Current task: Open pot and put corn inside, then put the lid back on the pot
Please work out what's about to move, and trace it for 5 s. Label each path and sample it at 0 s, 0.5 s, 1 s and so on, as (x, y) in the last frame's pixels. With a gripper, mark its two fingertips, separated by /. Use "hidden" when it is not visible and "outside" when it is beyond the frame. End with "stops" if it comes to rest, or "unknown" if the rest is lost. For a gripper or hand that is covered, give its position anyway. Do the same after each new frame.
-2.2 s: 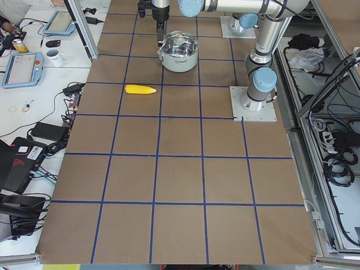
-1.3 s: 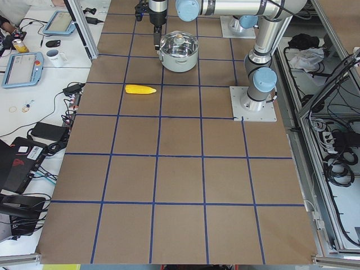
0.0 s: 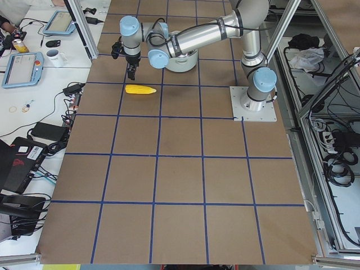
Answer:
yellow corn cob: (140, 89) (140, 89) (140, 89) (140, 90) (140, 91) (141, 90) (142, 85) (143, 81) (146, 77) (151, 66) (158, 51)
robot's left gripper: (133, 84)/(136, 72) (134, 93)/(136, 80) (135, 97)/(137, 84) (137, 99)/(138, 86) (137, 98)/(137, 87) (137, 95)/(137, 89) (137, 90)/(137, 85) (139, 85)/(139, 80) (142, 80)/(142, 75) (144, 75)/(145, 70) (150, 58)/(150, 54)
robot's right gripper: outside outside (172, 14)/(173, 6) (175, 32)/(177, 24) (176, 39)/(178, 30) (177, 41)/(179, 32) (177, 41)/(179, 33) (177, 42)/(178, 36) (177, 41)/(178, 37) (174, 36)/(175, 32) (166, 13)/(167, 9)

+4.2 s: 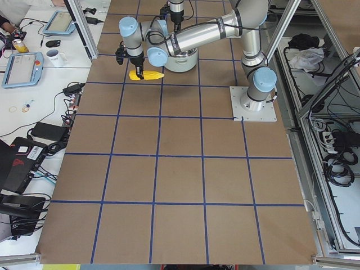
yellow corn cob: (146, 75) (153, 61) (160, 47) (168, 38) (176, 43) (179, 47) (178, 52) stops
robot's left gripper: (142, 79)/(143, 74) (146, 70)/(146, 66) (154, 51)/(153, 47) (166, 40)/(166, 36) (176, 48)/(176, 44) (175, 49)/(174, 44) (172, 47)/(171, 37) (159, 49)/(159, 38) (154, 48)/(156, 37) (157, 42)/(158, 32) (159, 43)/(160, 33)
robot's right gripper: (177, 41)/(178, 37) (171, 29)/(172, 25) (165, 5)/(165, 1) outside outside outside outside outside (171, 13)/(171, 9) (175, 31)/(176, 26) (178, 40)/(179, 35)

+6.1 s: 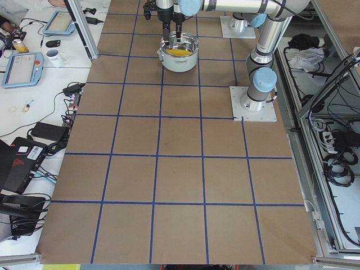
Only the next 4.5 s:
robot's right gripper: (178, 41)/(178, 36) (177, 41)/(178, 36) (177, 41)/(178, 36) (178, 41)/(178, 36) (176, 41)/(177, 37) (175, 40)/(176, 32) (167, 17)/(167, 9) outside outside outside

